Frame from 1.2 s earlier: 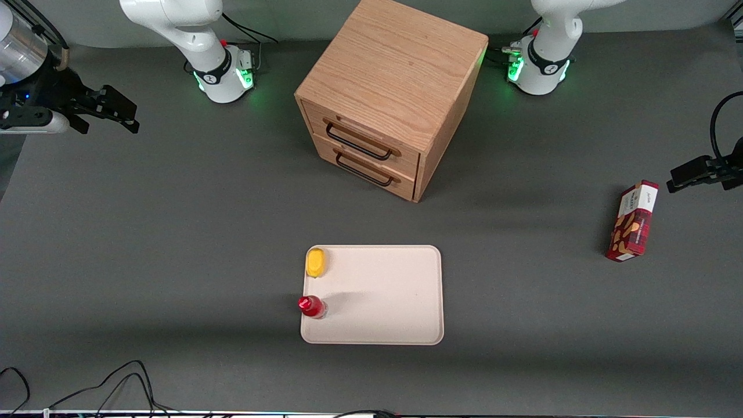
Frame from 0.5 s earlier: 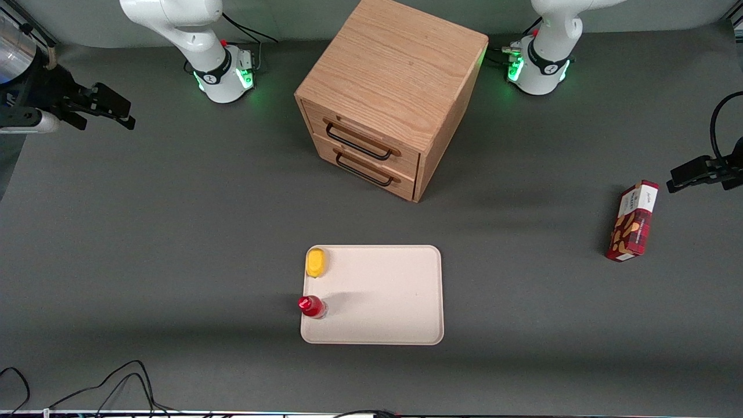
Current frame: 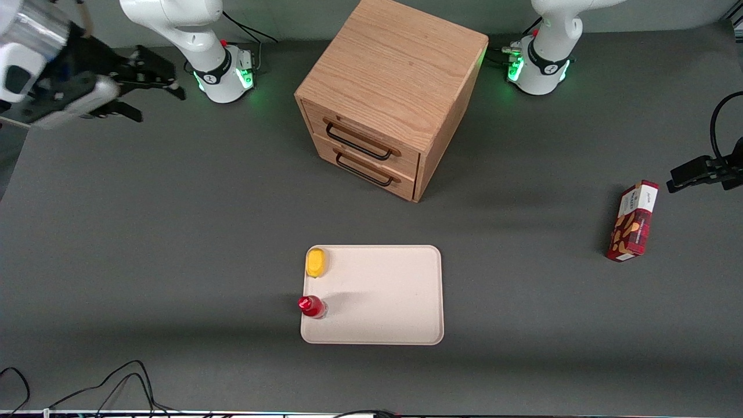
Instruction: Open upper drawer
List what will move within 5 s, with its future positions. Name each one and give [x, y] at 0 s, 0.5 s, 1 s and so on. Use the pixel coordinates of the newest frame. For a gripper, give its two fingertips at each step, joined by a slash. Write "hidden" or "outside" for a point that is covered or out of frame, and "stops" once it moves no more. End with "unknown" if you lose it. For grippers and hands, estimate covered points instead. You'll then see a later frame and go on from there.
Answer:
wooden upper drawer with black handle: [385, 99] [385, 99] [385, 99] [385, 99] [385, 99] [385, 100] [381, 108] [368, 130] [359, 145] [353, 155] [346, 166]
gripper: [143, 117]/[183, 98] [252, 138]/[277, 102] [317, 162]/[336, 128] [332, 163]/[350, 132] [334, 171]/[352, 141] [338, 174]/[356, 144] [334, 187]/[352, 157] [325, 209]/[345, 180] [310, 227]/[331, 199] [301, 237]/[323, 209] [289, 250]/[311, 223]

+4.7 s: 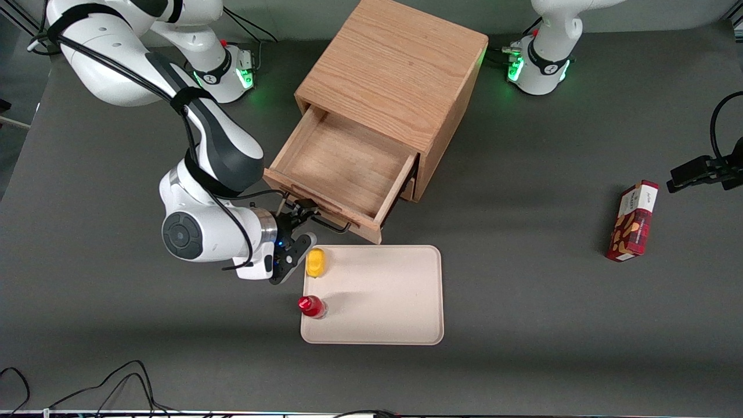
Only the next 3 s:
wooden upper drawer with black handle: [349, 160] [342, 171] [336, 181] stops
gripper: [296, 241]/[318, 214] [282, 258]/[305, 231] [274, 268]/[297, 241] [262, 266]/[286, 237] [207, 222]/[242, 192] [83, 144]/[133, 130] [83, 99]/[130, 99]

